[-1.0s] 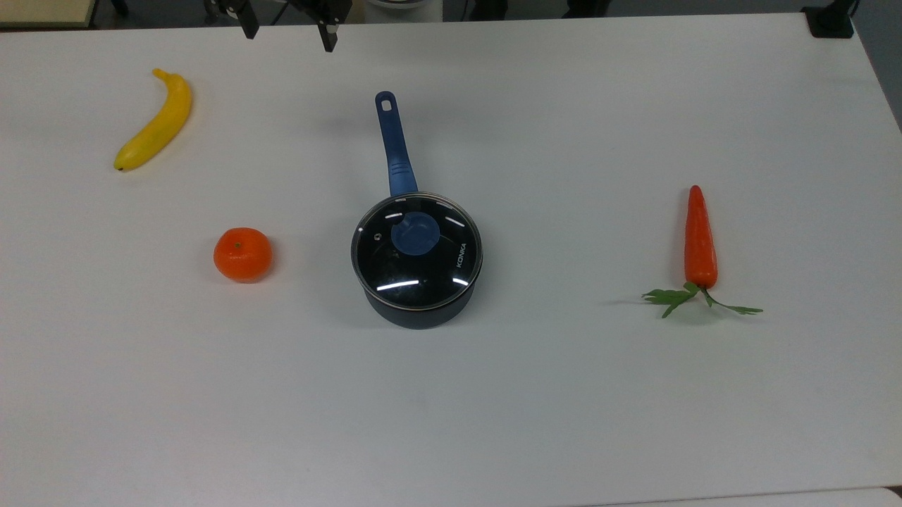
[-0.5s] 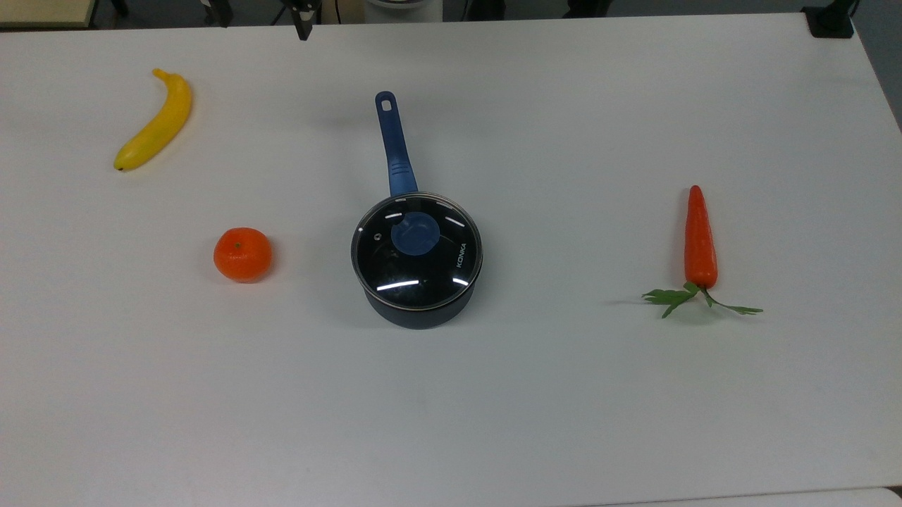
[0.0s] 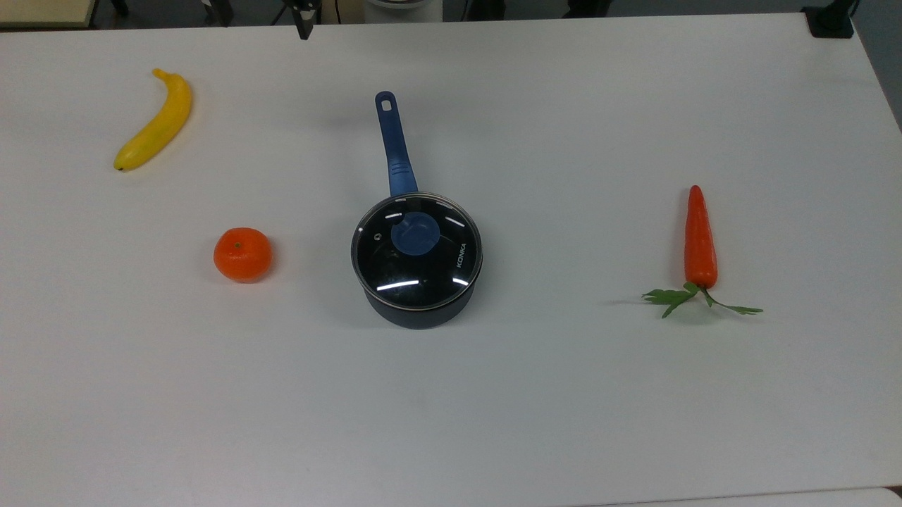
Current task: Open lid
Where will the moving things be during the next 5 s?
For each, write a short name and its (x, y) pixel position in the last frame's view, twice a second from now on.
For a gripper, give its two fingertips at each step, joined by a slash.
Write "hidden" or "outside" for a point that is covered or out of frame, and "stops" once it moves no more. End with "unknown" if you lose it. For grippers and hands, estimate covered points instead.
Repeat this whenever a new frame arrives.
glass lid with blue knob: (416, 251) (416, 251) (416, 251) (416, 251) (416, 251) (416, 251) (416, 251) (414, 250) (406, 244) (372, 204) (319, 162)
gripper: (230, 23)/(303, 35) (223, 15)/(296, 27) (260, 23)/(334, 31) (319, 120)/(384, 140) (359, 183)/(415, 214) (389, 197)/(436, 237) (396, 205)/(445, 244) (392, 224)/(437, 259) (400, 234)/(428, 257) (371, 190)/(402, 211) (282, 128)/(311, 143)

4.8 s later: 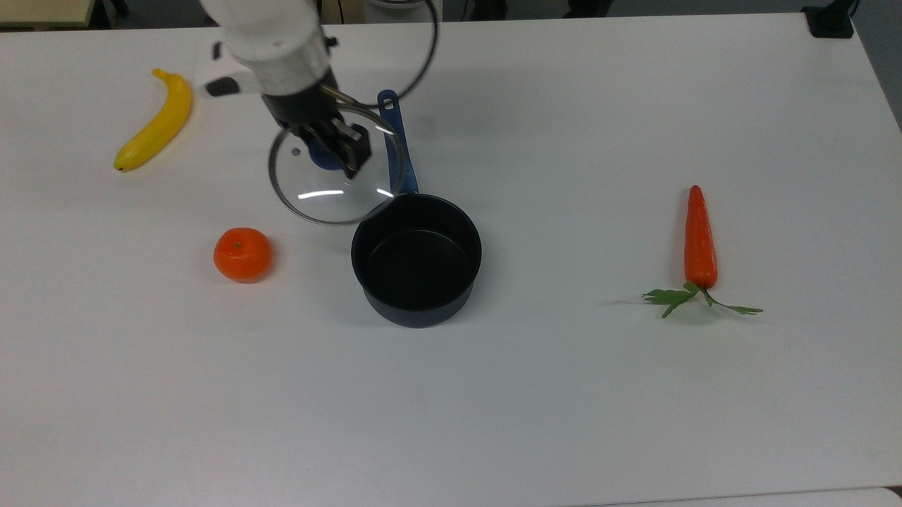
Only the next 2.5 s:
glass lid with blue knob: (337, 165) (293, 158) (269, 167) (265, 174) stops
gripper: (321, 154)/(351, 171) (270, 133)/(298, 146) (255, 162)/(281, 175) (254, 167)/(281, 180) (245, 153)/(285, 169) (259, 71)/(324, 82)

